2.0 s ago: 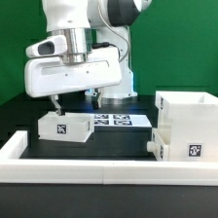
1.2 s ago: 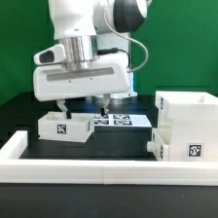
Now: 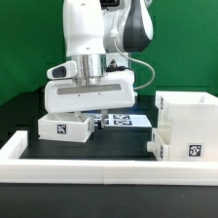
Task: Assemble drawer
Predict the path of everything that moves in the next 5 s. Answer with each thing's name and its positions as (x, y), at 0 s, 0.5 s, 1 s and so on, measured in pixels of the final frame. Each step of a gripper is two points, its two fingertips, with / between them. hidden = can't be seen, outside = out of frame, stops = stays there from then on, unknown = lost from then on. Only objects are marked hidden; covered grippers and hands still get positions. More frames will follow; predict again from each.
white drawer with knob: (66, 127) (76, 127) (83, 126) (94, 125) (104, 124) (111, 125) (117, 125) (124, 126) (131, 126) (131, 127) (133, 127)
gripper: (86, 130)/(98, 129) (91, 129)/(93, 129) (102, 126)/(104, 126) (119, 117)/(121, 117) (119, 119)/(121, 119) (126, 119)/(127, 118) (124, 119)/(125, 118) (123, 120)/(123, 119) (123, 121)/(123, 120) (123, 122)/(123, 122) (123, 124)/(123, 123)

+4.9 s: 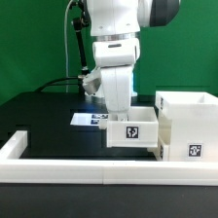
white drawer with knob: (132, 127) (139, 128) (138, 129) (141, 125) (144, 126) (147, 126) (150, 126) (152, 126) stops
gripper: (123, 123)/(123, 122) (124, 125)/(124, 124) (123, 125)/(123, 124) (126, 122)/(125, 121) (130, 123)/(129, 122) (132, 123)/(132, 122) (138, 123)/(138, 122) (139, 124)/(138, 122) (141, 127)/(137, 119) (136, 105)/(132, 97) (118, 100)/(114, 92)

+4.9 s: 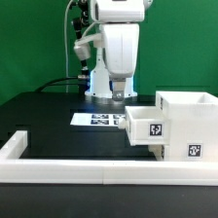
white drawer with knob: (152, 126) (152, 126) (152, 126) (161, 126) (172, 125) (180, 125) (180, 125) (178, 125) (179, 125) (185, 125) (184, 126)
gripper: (118, 99)/(114, 91) (116, 106)/(111, 97) (118, 131)/(112, 119) (132, 136)/(126, 122) (152, 134)/(147, 119) (152, 134)/(147, 119) (152, 129)/(148, 116) (149, 131)/(138, 122) (152, 131)/(140, 122) (155, 132)/(147, 122) (158, 134)/(151, 124)

